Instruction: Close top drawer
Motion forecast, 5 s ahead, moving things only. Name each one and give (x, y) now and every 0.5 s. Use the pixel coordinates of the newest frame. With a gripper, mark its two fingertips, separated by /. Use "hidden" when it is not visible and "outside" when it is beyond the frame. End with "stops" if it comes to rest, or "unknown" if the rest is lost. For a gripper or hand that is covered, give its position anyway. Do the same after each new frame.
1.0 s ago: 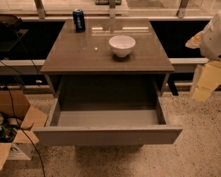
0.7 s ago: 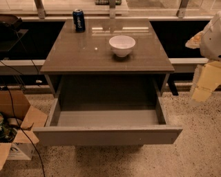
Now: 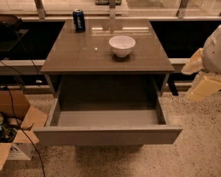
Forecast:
grey top drawer: (108, 111) (108, 111) (108, 111) (108, 111) (108, 111) (108, 109) (108, 106) (108, 104) (108, 100) (108, 94) (108, 88)
robot gripper with yellow fingers: (182, 72)/(186, 99) (180, 91)/(182, 104) (173, 105)/(174, 112) (163, 117)/(165, 122) (156, 129)/(157, 134) (148, 137)/(150, 141) (145, 134)/(146, 138) (143, 131)/(144, 134) (140, 126)/(142, 129) (137, 117)/(138, 120) (137, 112)/(139, 115)

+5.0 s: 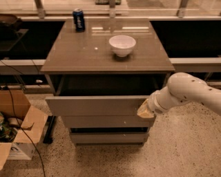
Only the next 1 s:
grey top drawer: (108, 88) (108, 86) (108, 83)
robot gripper with yellow fingers: (137, 112)/(139, 115) (134, 104)/(135, 106) (132, 98)/(133, 101)

